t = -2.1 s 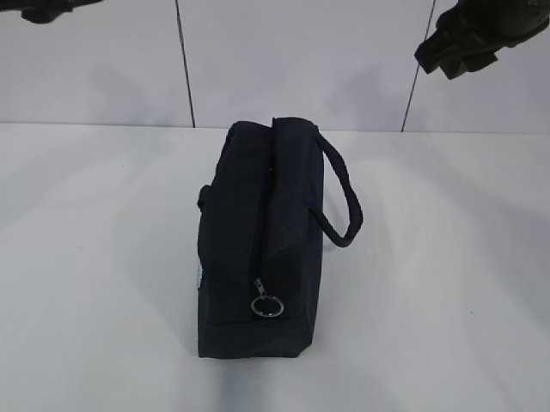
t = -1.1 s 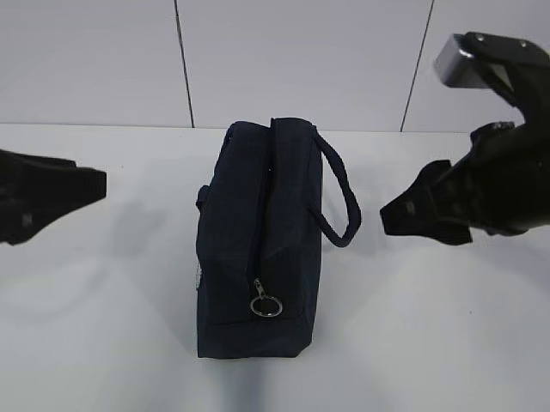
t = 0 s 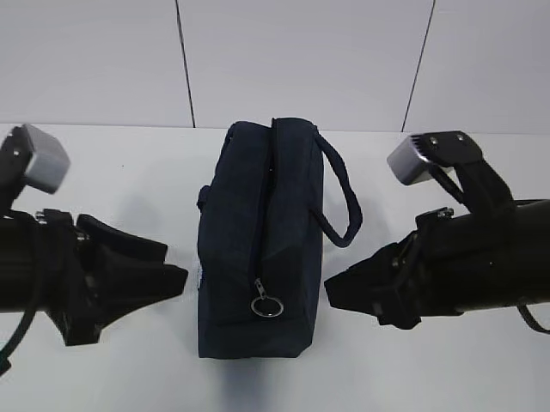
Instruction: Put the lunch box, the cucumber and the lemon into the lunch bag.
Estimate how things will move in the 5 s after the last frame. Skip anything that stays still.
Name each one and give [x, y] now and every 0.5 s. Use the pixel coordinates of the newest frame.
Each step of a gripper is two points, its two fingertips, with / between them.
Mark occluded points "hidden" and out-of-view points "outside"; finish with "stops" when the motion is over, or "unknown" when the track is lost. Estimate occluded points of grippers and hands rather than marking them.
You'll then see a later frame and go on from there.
robot's left gripper: [188, 257]/[204, 277] [213, 245]/[230, 264] [227, 258]/[243, 278] [231, 272]/[247, 290] [237, 282]/[246, 292] [243, 288]/[244, 289] stops
robot's right gripper: [327, 298]/[347, 283] [318, 310]/[338, 294] [318, 311]/[337, 293] [312, 321]/[331, 304] [294, 331]/[311, 312] [280, 333]/[296, 314] [269, 338]/[284, 318] [275, 331]/[289, 309] [264, 307]/[278, 284] [247, 321]/[260, 298] [260, 319]/[273, 296]

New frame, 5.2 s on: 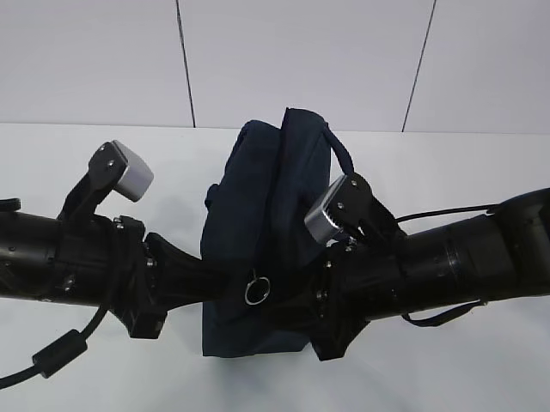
robot's right gripper: [258, 319]/[271, 295] [251, 312]/[263, 288] [234, 304]/[246, 280] [229, 329]/[239, 310] [222, 327]/[228, 313] [236, 325]/[244, 312] [245, 339]/[251, 323] [251, 332]/[259, 310] [252, 309]/[262, 286] [242, 310]/[255, 287] [244, 300]/[255, 284]

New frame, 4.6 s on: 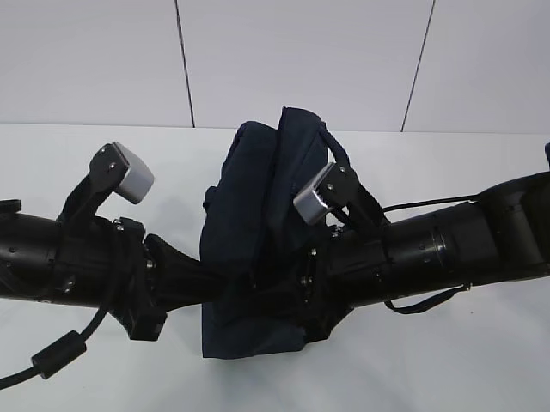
robot's right gripper: [241, 306]/[254, 284] [246, 299]/[256, 283] [249, 304]/[259, 290] [243, 297]/[253, 283] [238, 292]/[248, 278] [240, 291]/[246, 283] [243, 290]/[244, 289] [245, 307]/[246, 306] [249, 319]/[250, 318] [254, 317]/[255, 316] [263, 314]/[264, 312]

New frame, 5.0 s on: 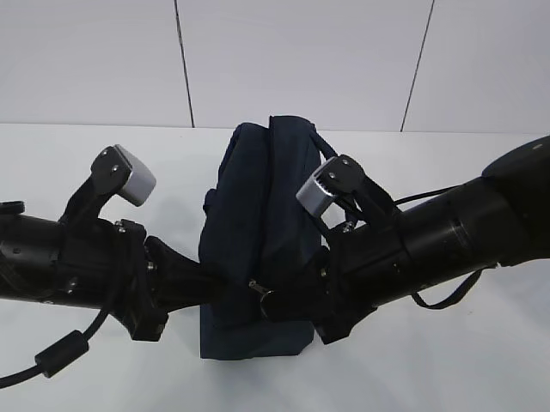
robot's left gripper: [244, 294]/[244, 295] [245, 293]/[246, 293] [246, 289]/[246, 290] [246, 289]/[246, 290] [246, 289]/[247, 289] [246, 288]/[247, 289] [246, 288]/[247, 288] [247, 288]/[247, 289] [247, 289]/[247, 289] [243, 289]/[244, 289] [243, 282]/[243, 283]
robot's right gripper: [263, 314]/[264, 313] [265, 311]/[266, 309] [258, 298]/[258, 296] [253, 287]/[254, 286] [249, 265]/[250, 264] [246, 245]/[247, 244] [243, 233]/[244, 232] [244, 214]/[245, 213] [249, 195]/[250, 194] [240, 224]/[241, 222] [228, 194]/[229, 194]

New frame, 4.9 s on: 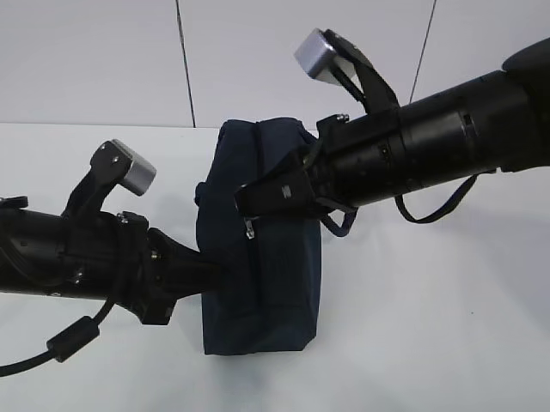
navy lunch bag: [259, 237] [257, 234] [256, 233] [256, 233] [256, 233] [257, 233] [257, 233] [256, 233] [257, 235] [250, 240] [235, 225]
robot's left gripper: [243, 283]/[244, 283] [237, 281]/[238, 282] [234, 281]/[235, 282] [234, 281]/[235, 281] [234, 281]/[234, 282] [233, 282]/[234, 282] [233, 284]/[234, 285] [231, 286]/[232, 286] [229, 286]/[230, 287] [212, 282]/[213, 282] [173, 217]/[174, 218]
robot's right gripper: [233, 200]/[234, 200] [217, 195]/[218, 195] [247, 176]/[248, 176] [252, 169]/[253, 170] [260, 127]/[261, 128] [265, 106]/[265, 107] [261, 92]/[262, 93] [260, 88]/[261, 89] [271, 111]/[272, 112] [271, 136]/[271, 136] [282, 169]/[282, 170]

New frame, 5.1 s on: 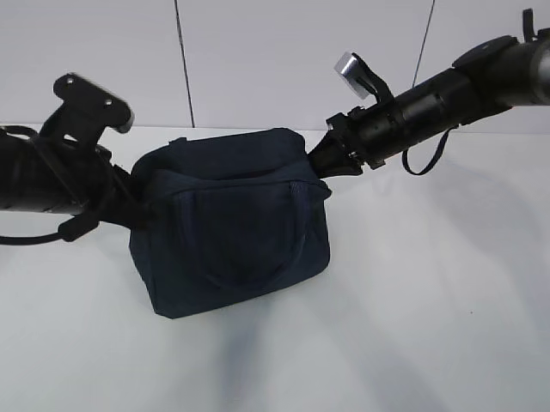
navy lunch bag: [231, 220] [226, 213] [224, 211] [228, 212] [229, 213] [230, 214] [233, 214] [237, 215] [241, 213] [242, 210] [242, 205]
robot's left gripper: [168, 197]/[168, 198] [157, 173]/[158, 174] [151, 179]/[152, 180] [154, 187]/[155, 188] [157, 185]/[158, 185] [162, 185]/[163, 185] [166, 185]/[167, 186] [173, 187]/[174, 187] [176, 187]/[177, 187] [177, 179]/[181, 181] [163, 142]/[186, 150]
robot's right gripper: [294, 175]/[295, 175] [312, 175]/[312, 176] [330, 160]/[331, 160] [341, 160]/[341, 160] [340, 179]/[341, 179] [323, 199]/[324, 198] [326, 201]/[327, 201] [330, 204]/[331, 204] [332, 181]/[332, 180] [324, 110]/[337, 108] [333, 58]/[349, 58]

